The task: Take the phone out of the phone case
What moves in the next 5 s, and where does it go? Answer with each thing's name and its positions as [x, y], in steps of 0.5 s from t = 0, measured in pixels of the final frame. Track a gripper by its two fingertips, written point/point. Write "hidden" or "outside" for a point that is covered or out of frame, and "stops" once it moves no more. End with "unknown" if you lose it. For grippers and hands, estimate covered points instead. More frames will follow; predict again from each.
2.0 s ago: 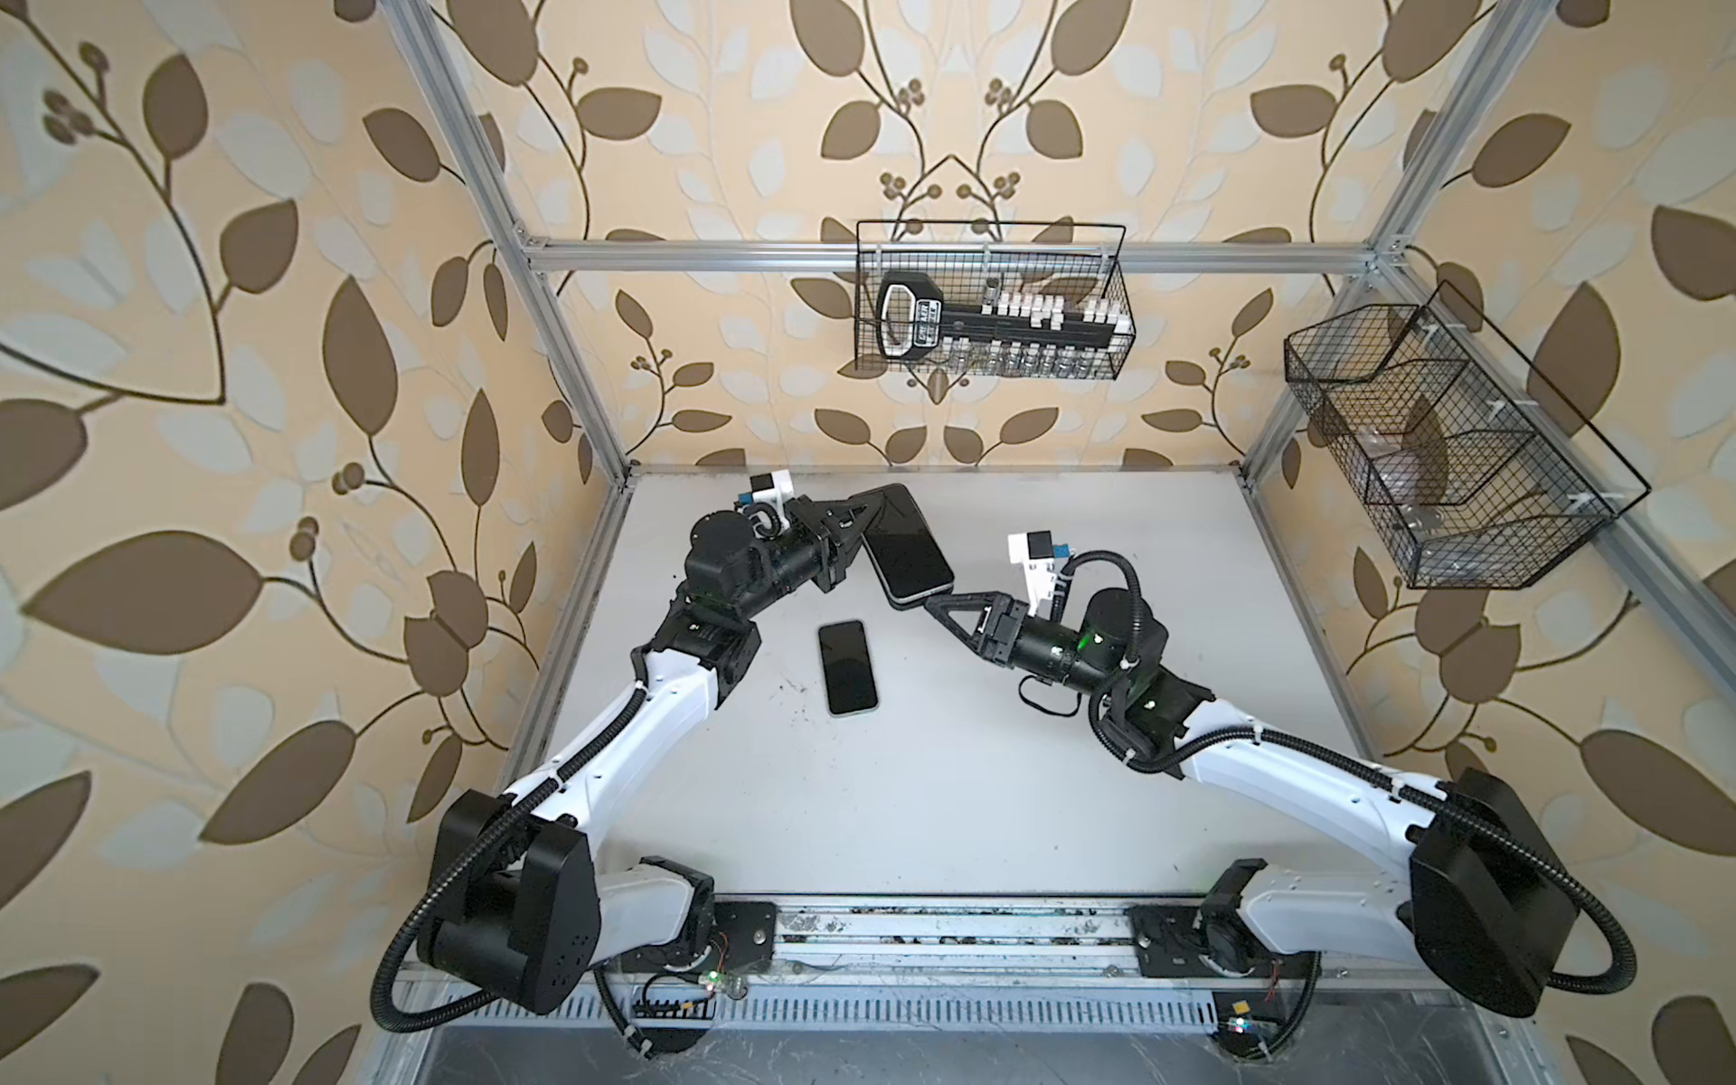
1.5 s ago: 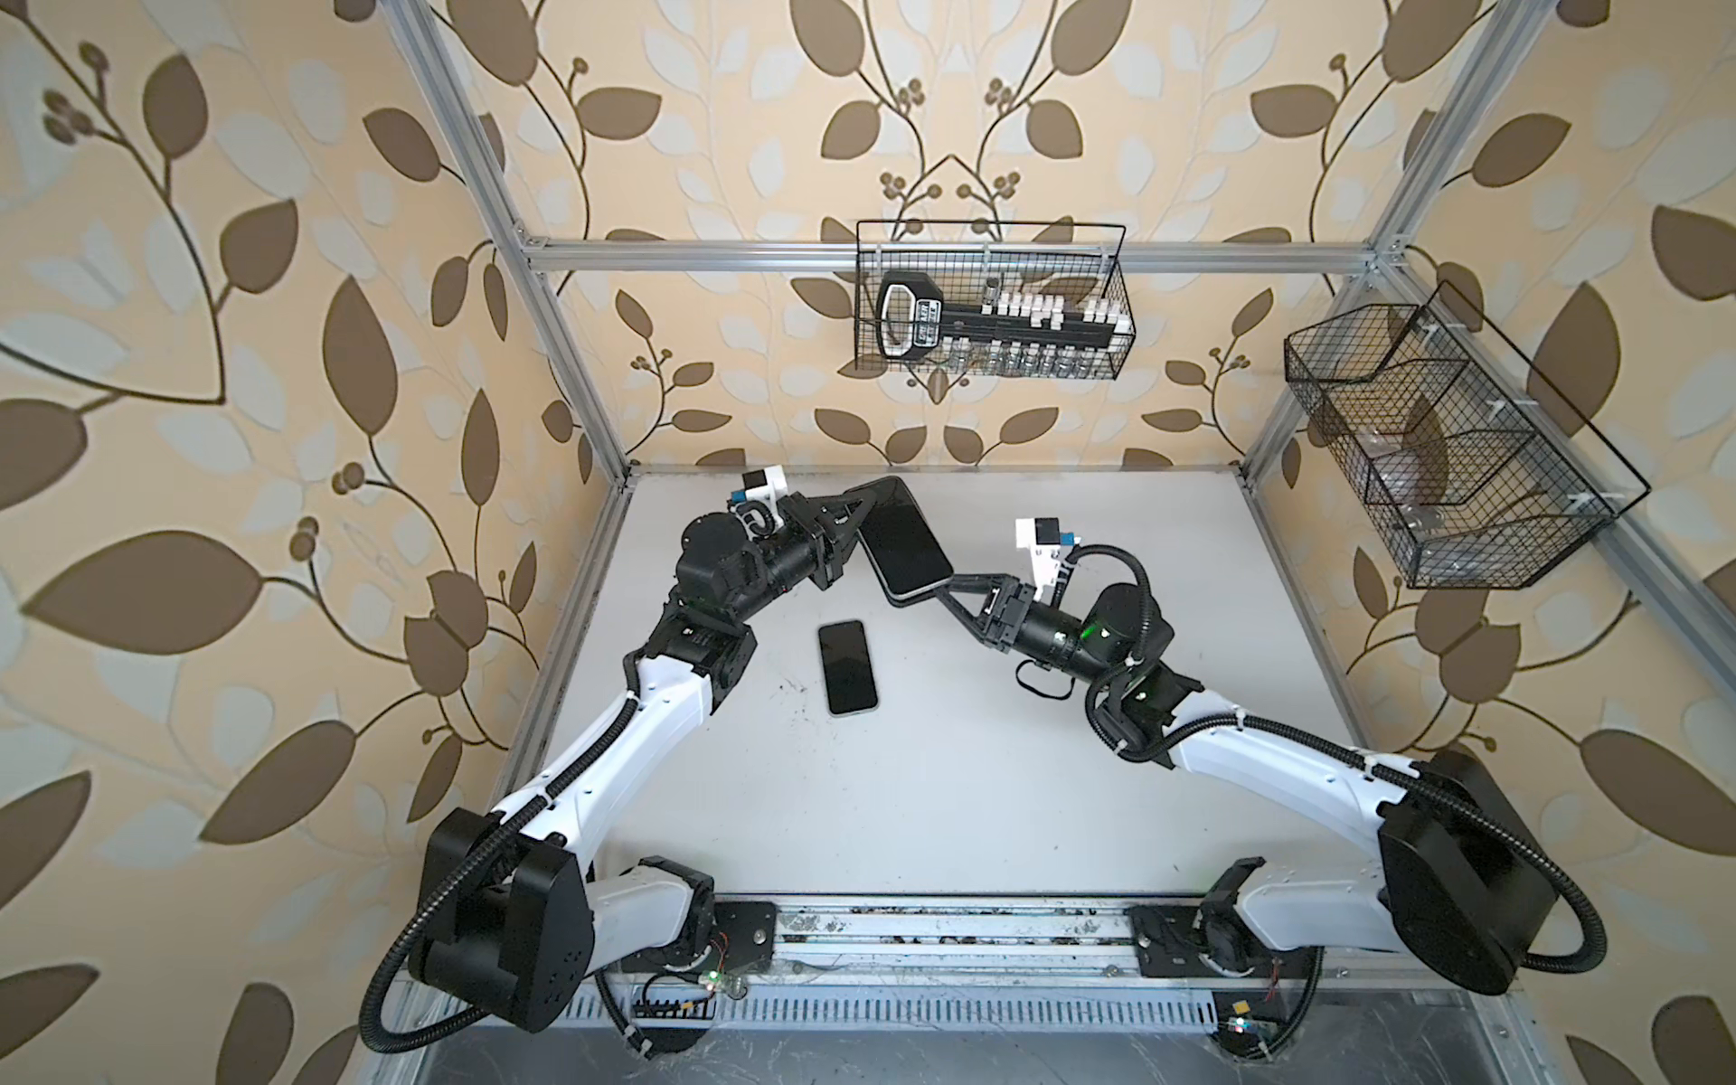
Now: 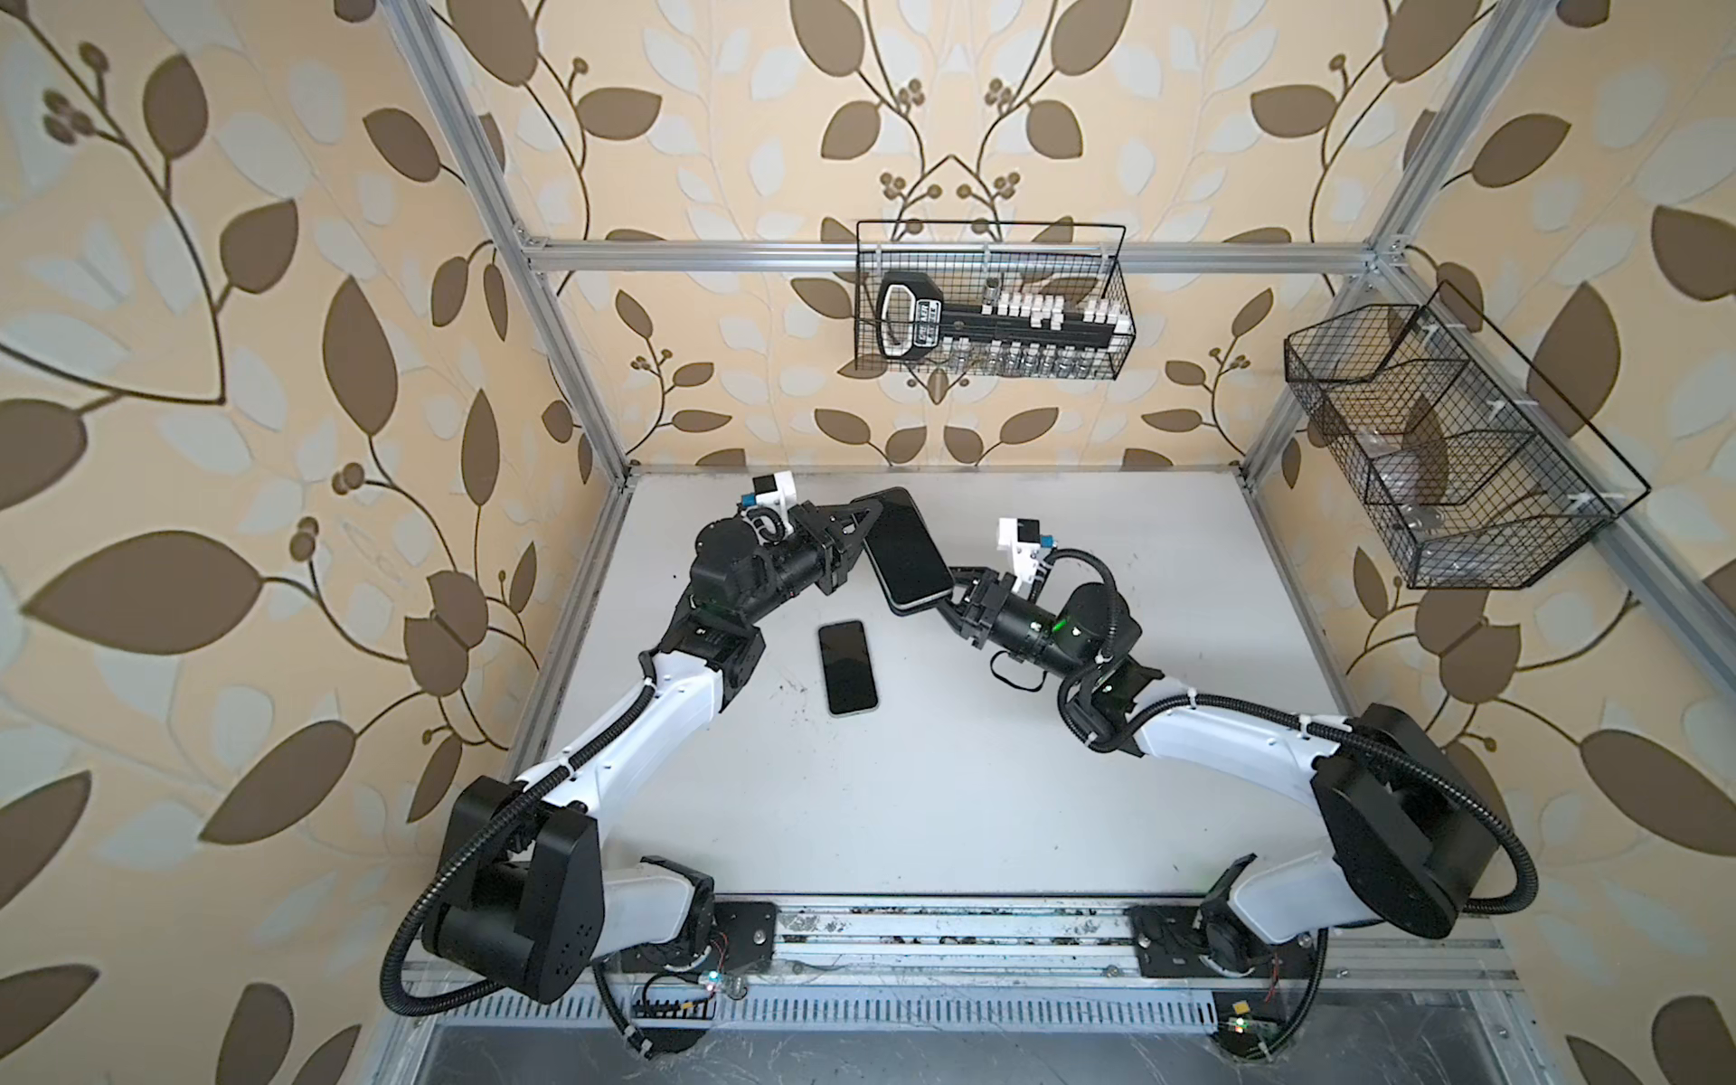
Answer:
black smartphone: [901, 551] [896, 558] [892, 565] [894, 566] [905, 560] [925, 544] [940, 535] [949, 527] stops
black phone case: [901, 553] [896, 561] [892, 567] [894, 567] [905, 563] [925, 546] [940, 538] [949, 530] stops
left gripper: [882, 505]/[871, 529] [879, 514]/[868, 536] [877, 519]/[865, 545] [879, 511]/[863, 556] [880, 509]/[860, 569] [882, 530]/[861, 592] [909, 534]/[903, 608] [940, 534]/[930, 608] [952, 533]/[940, 606] [957, 535]/[943, 608] [965, 519]/[953, 591]
right gripper: [949, 572]/[936, 602] [945, 574]/[931, 607] [941, 575]/[928, 610] [943, 575]/[932, 610] [954, 572]/[942, 604] [974, 558]/[961, 590] [986, 552]/[975, 582] stops

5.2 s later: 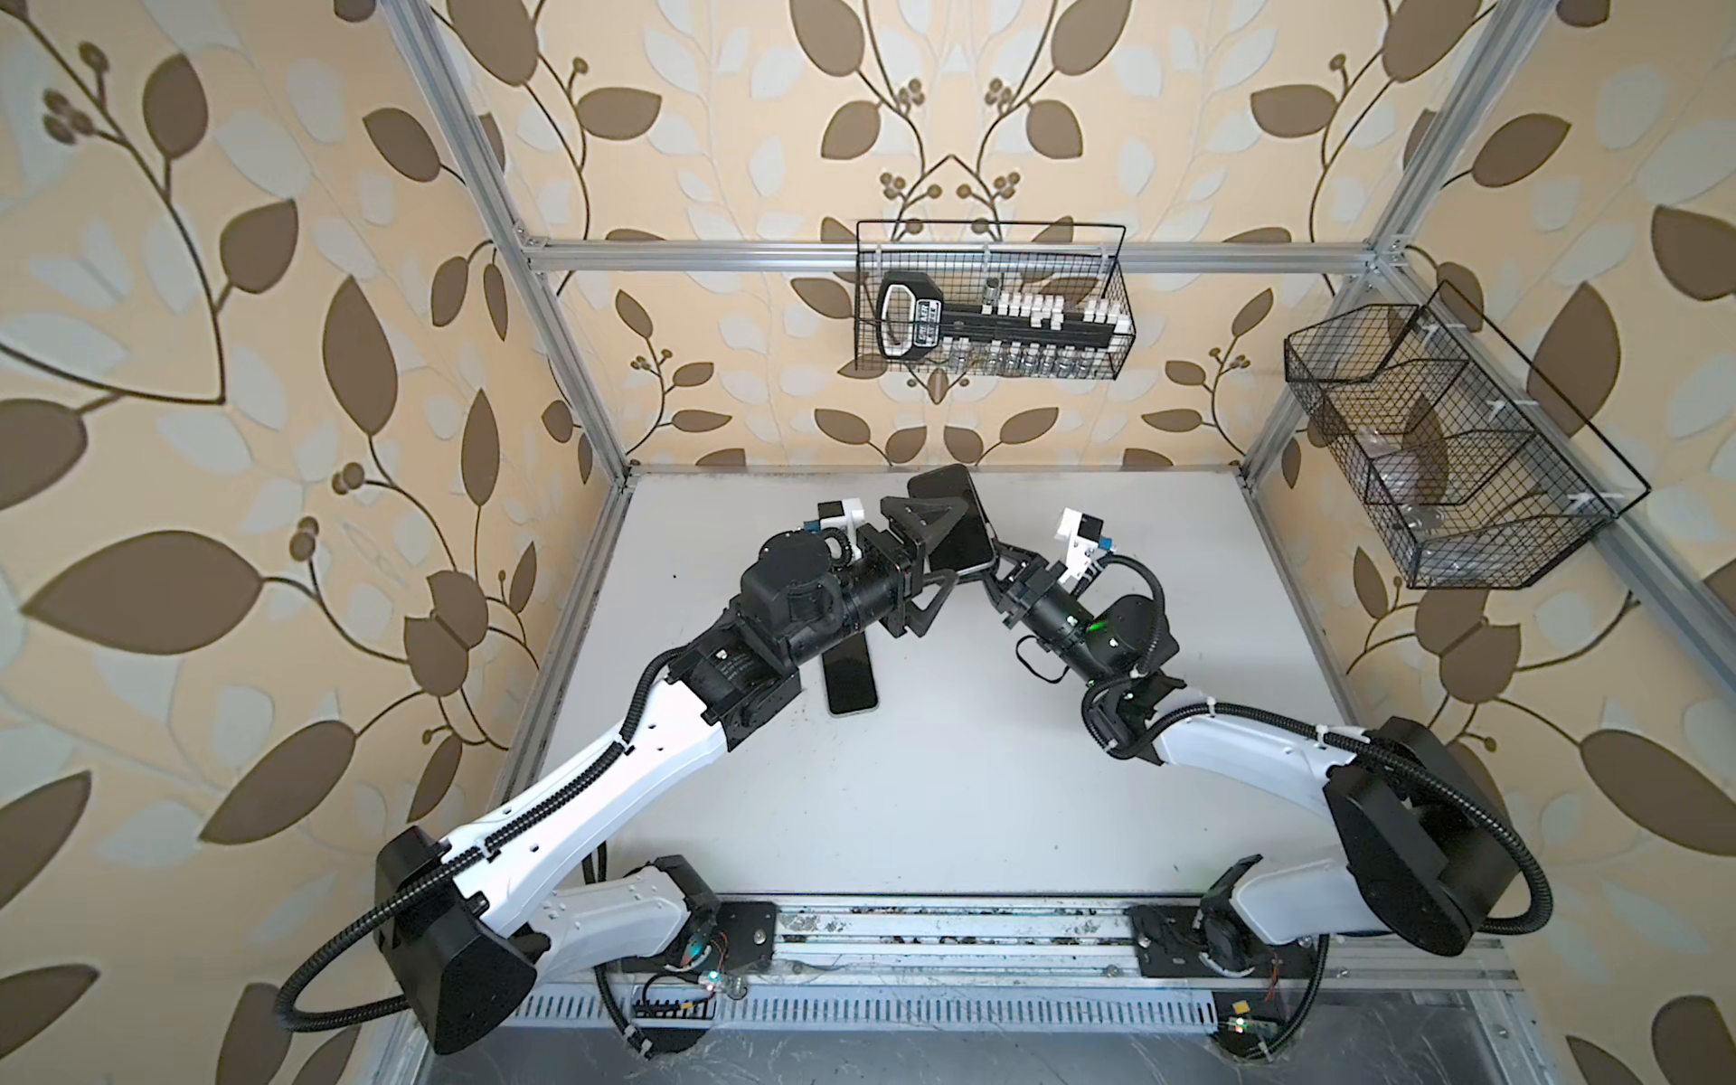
black phone case: [952, 526] [949, 524] [949, 529] [947, 529] [949, 532] [944, 537] [937, 542] [930, 546] stops
left gripper: [968, 507]/[958, 578] [971, 505]/[960, 575] [966, 515]/[958, 586] [974, 526]/[963, 591] [974, 529]/[963, 591] [974, 542]/[958, 594] [958, 552]/[945, 590] [942, 561]/[933, 585] [934, 564]/[925, 583] stops
right gripper: [995, 545]/[982, 572] [993, 545]/[979, 572] [993, 548]/[979, 575] [993, 548]/[976, 575] [993, 551]/[979, 578] [990, 556]/[974, 583] [983, 561]/[967, 588] [976, 565]/[960, 592] [972, 570]/[956, 597] stops

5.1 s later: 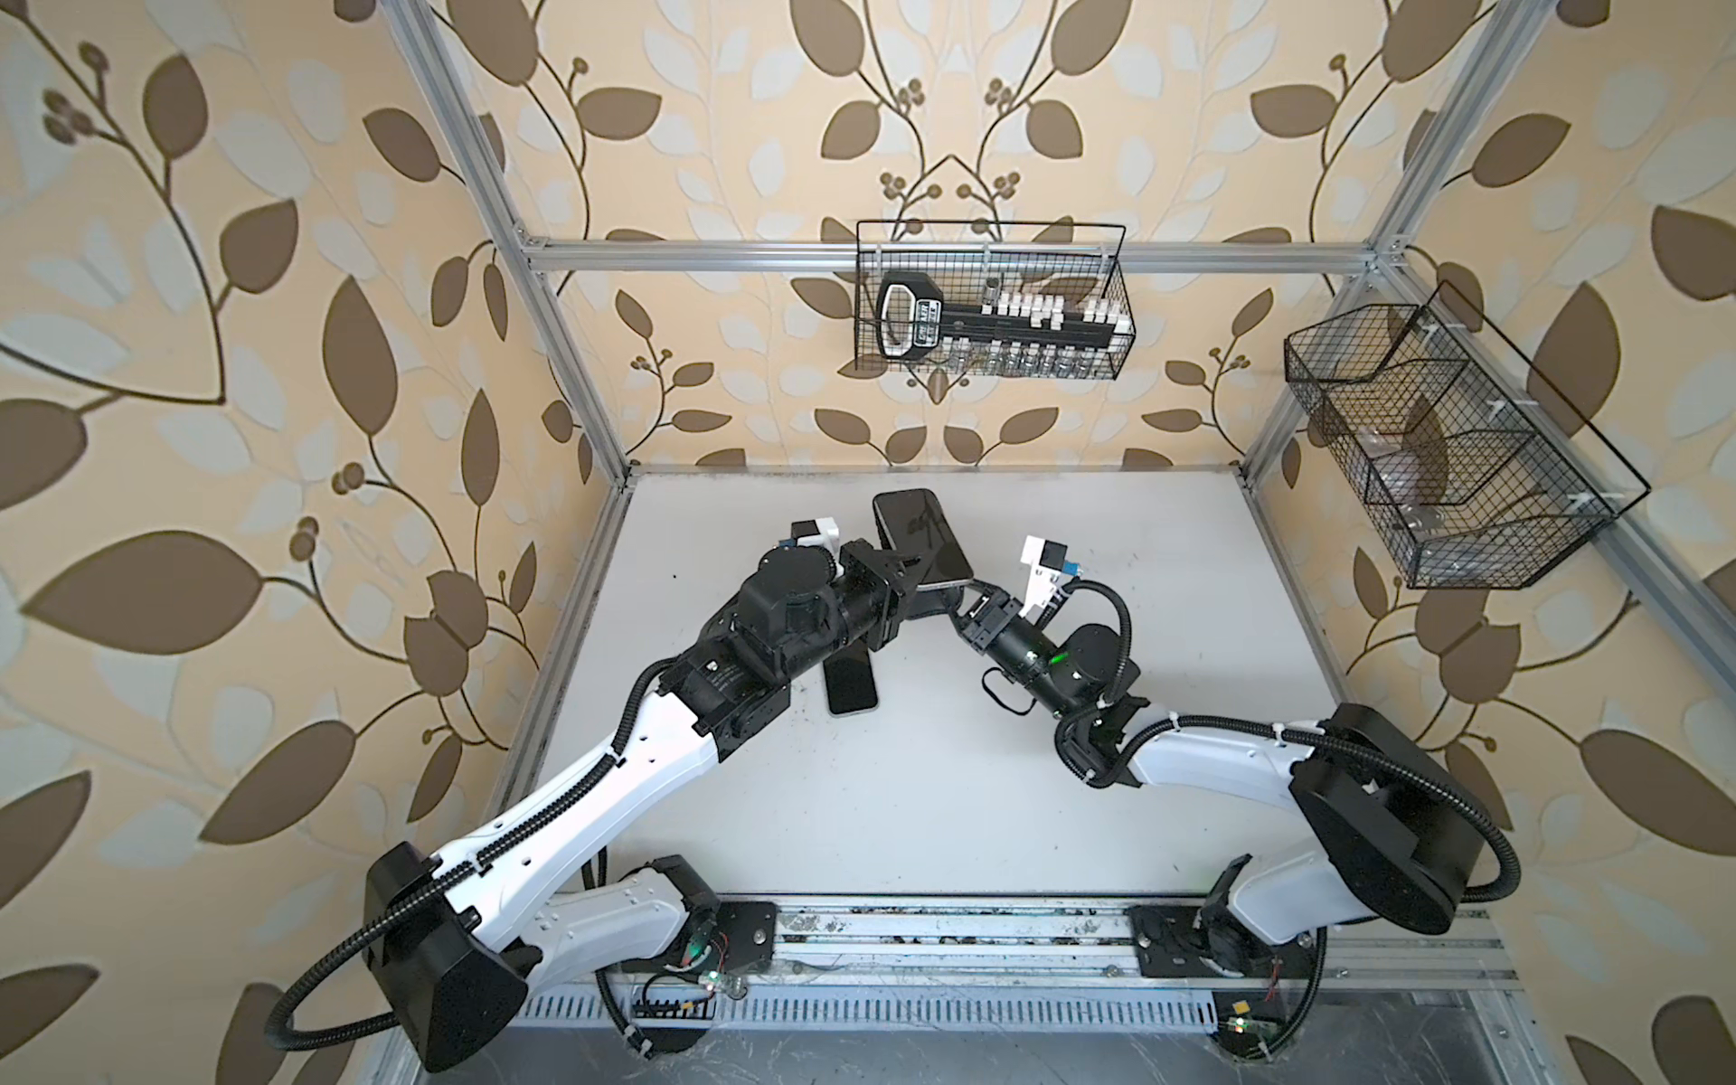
black smartphone: [922, 537] [929, 531] [936, 524] [922, 488] [909, 493] [906, 515] [892, 524] [884, 525] [884, 527] [884, 529] [900, 555]
black phone case: [920, 556] [920, 569] [920, 583] [957, 603] [1039, 598] [1084, 647] [1098, 679] [1102, 686] stops
left gripper: [925, 564]/[917, 580] [932, 554]/[922, 573] [944, 542]/[930, 564] [930, 510]/[917, 532] [917, 514]/[906, 534] [910, 537]/[899, 554] [896, 547]/[885, 563] [888, 549]/[878, 565] [887, 550]/[877, 566] [885, 551]/[876, 567] [902, 575]/[890, 592]
right gripper: [966, 583]/[949, 608] [960, 592]/[945, 614] [958, 602]/[944, 621] [995, 618]/[984, 637] [1074, 616]/[1064, 635] [1118, 661]/[1108, 678] [1133, 686]/[1122, 708] [1137, 683]/[1130, 708] [1138, 674]/[1137, 700] [1139, 666]/[1144, 693] [1128, 652]/[1136, 685]

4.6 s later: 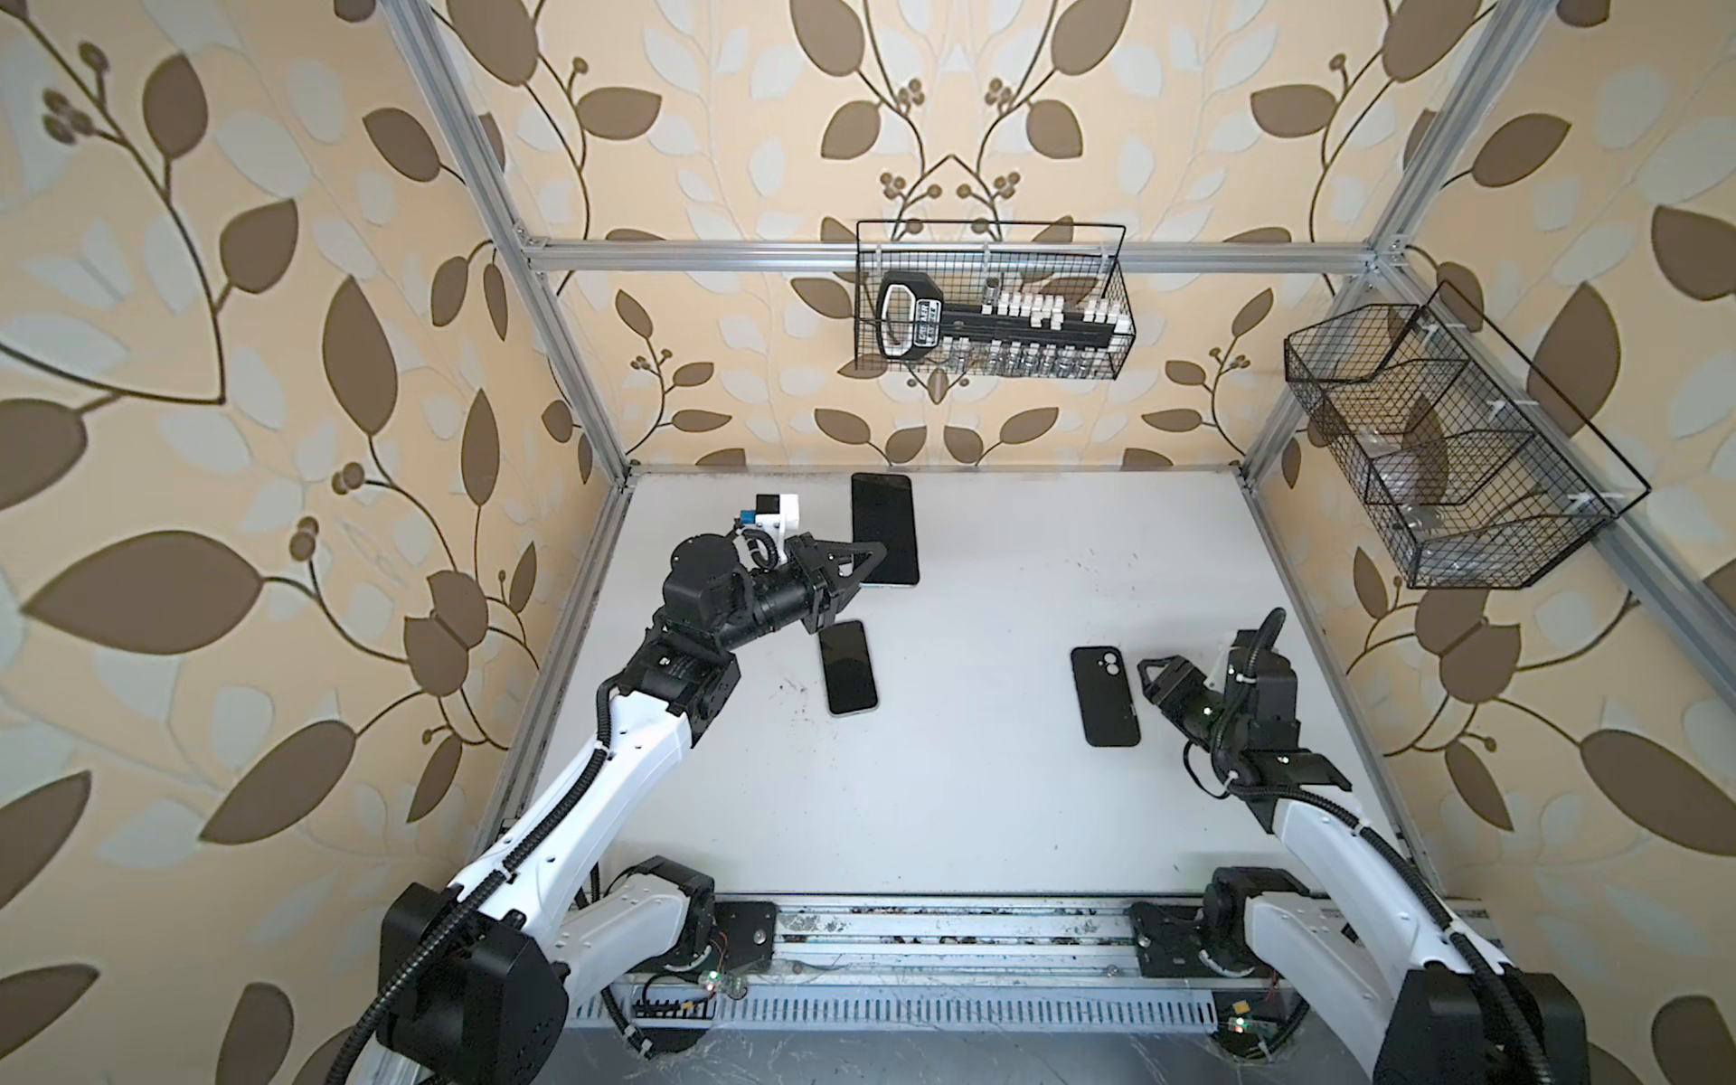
black smartphone: [884, 529] [903, 559] [922, 590] [927, 614] [925, 635] [925, 646] [925, 666] [924, 682] stops
left gripper: [884, 551]/[876, 567] [906, 579]/[893, 596] [925, 611]/[911, 627] [929, 635]/[917, 650] [928, 654]/[917, 667] [928, 665]/[917, 678] [928, 685]/[917, 697] [927, 700]/[916, 712] stops

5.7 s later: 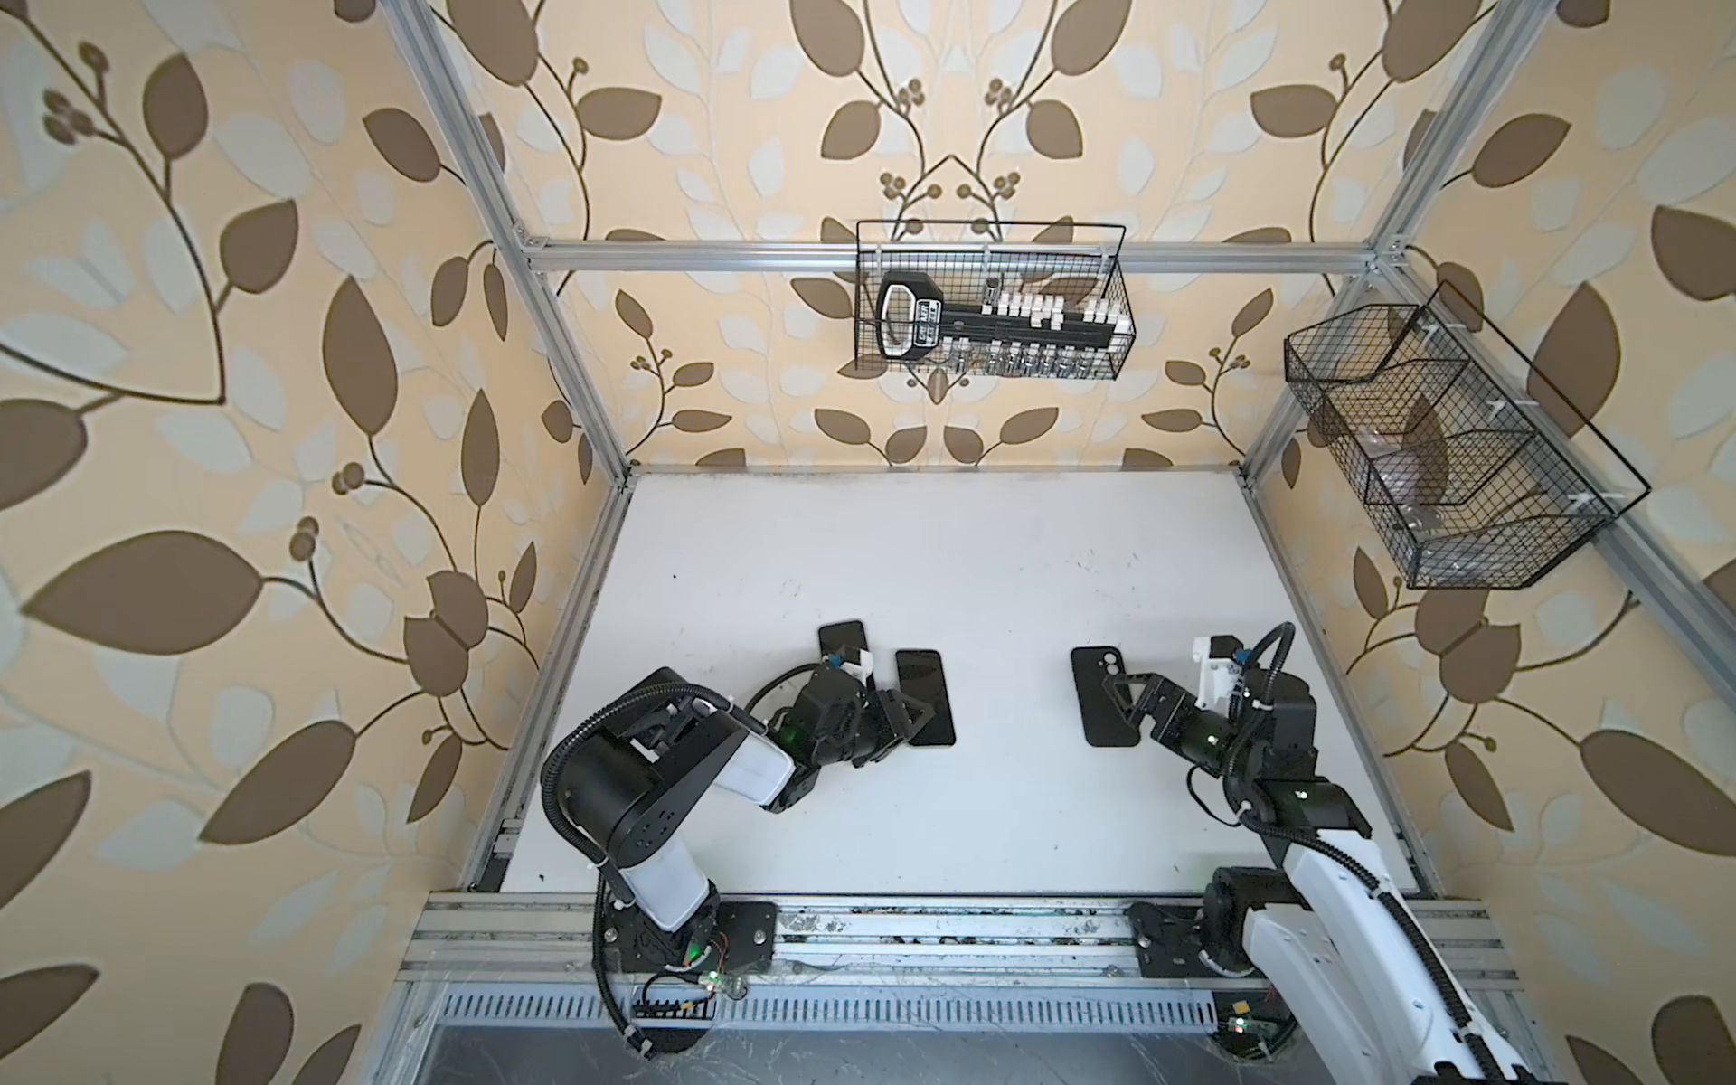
left gripper: [933, 708]/[914, 724] [931, 699]/[910, 722] [911, 669]/[896, 700] [808, 610]/[797, 648] [719, 597]/[708, 621] [695, 591]/[681, 618] stops
right gripper: [1118, 678]/[1128, 716] [1111, 682]/[1126, 718] [1070, 664]/[1086, 701] [965, 640]/[982, 684] [835, 651]/[852, 700] [800, 671]/[813, 717] stops

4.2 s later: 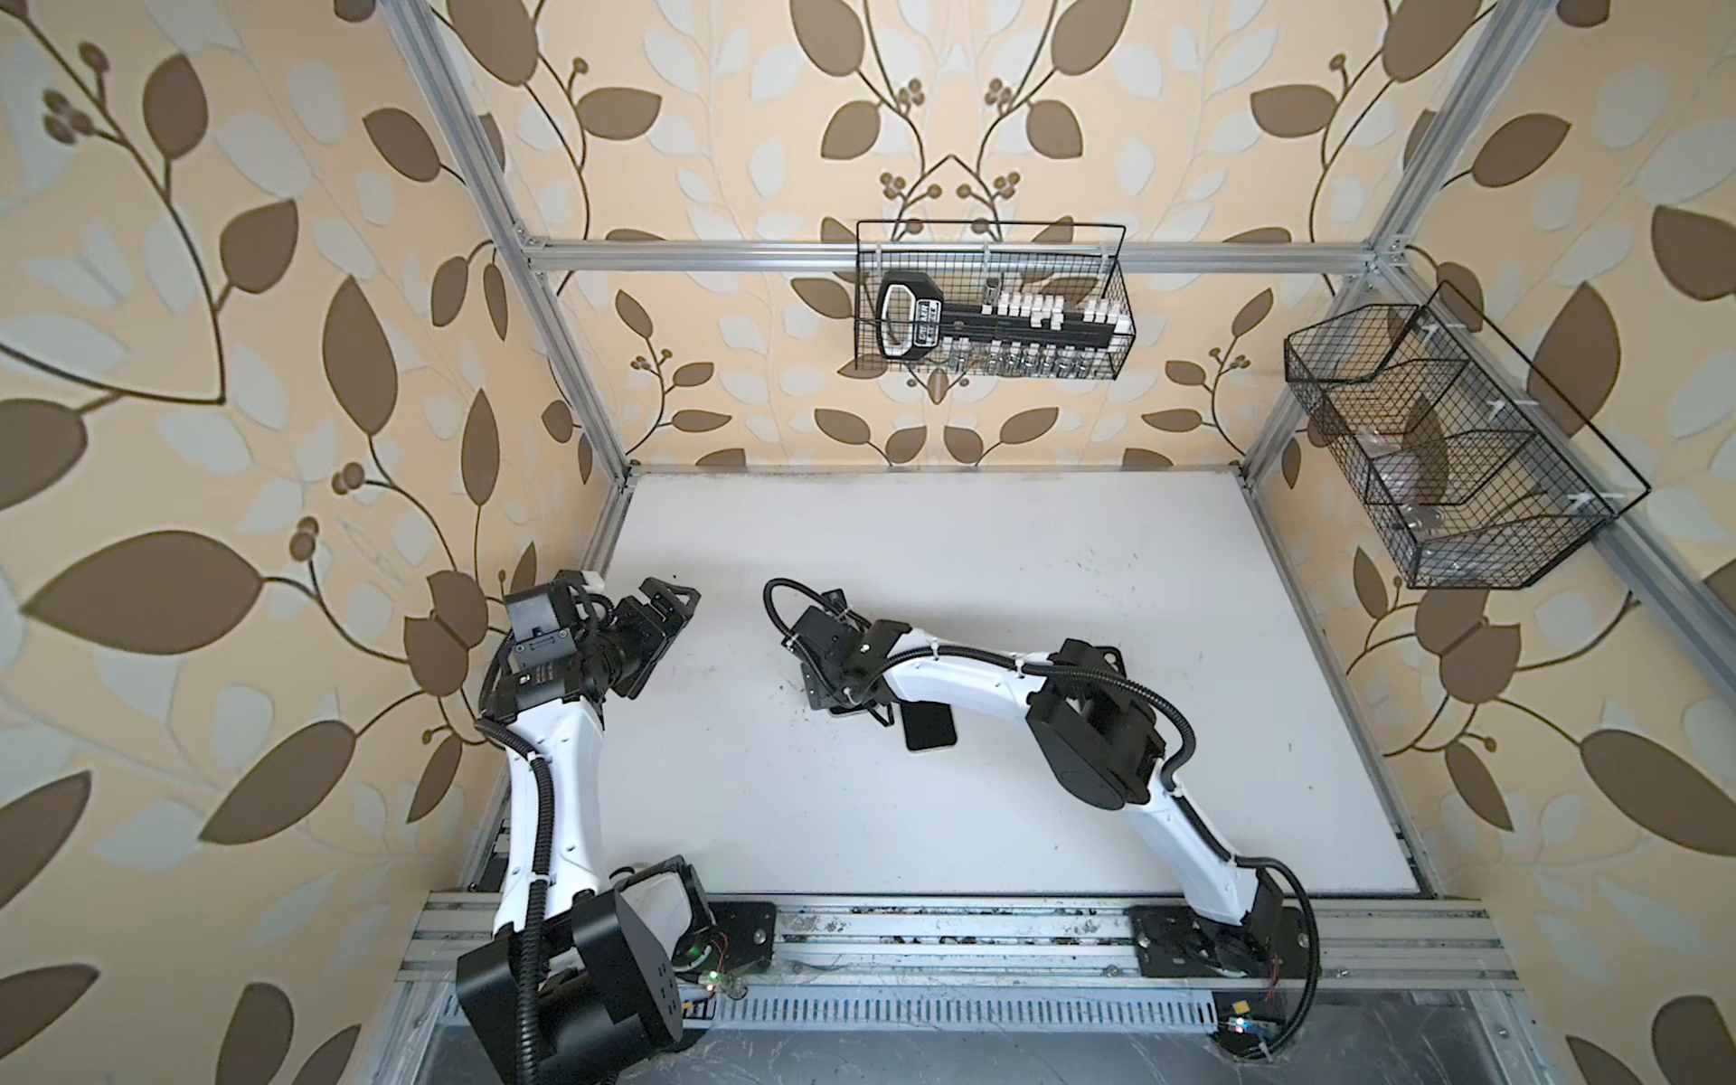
left gripper: [700, 594]/[686, 618] [700, 594]/[686, 618] [700, 594]/[686, 618] [700, 594]/[686, 618] [700, 594]/[686, 618] [714, 602]/[691, 641] [756, 612]/[726, 669] [799, 612]/[776, 665] [813, 615]/[801, 654] stops
right gripper: [803, 667]/[814, 708] [803, 667]/[814, 711] [804, 668]/[815, 711] [809, 670]/[820, 713] [816, 670]/[827, 713] [826, 667]/[837, 711] [831, 658]/[842, 697] [829, 652]/[841, 685] [822, 660]/[836, 691] [819, 671]/[833, 700] [818, 679]/[832, 706]

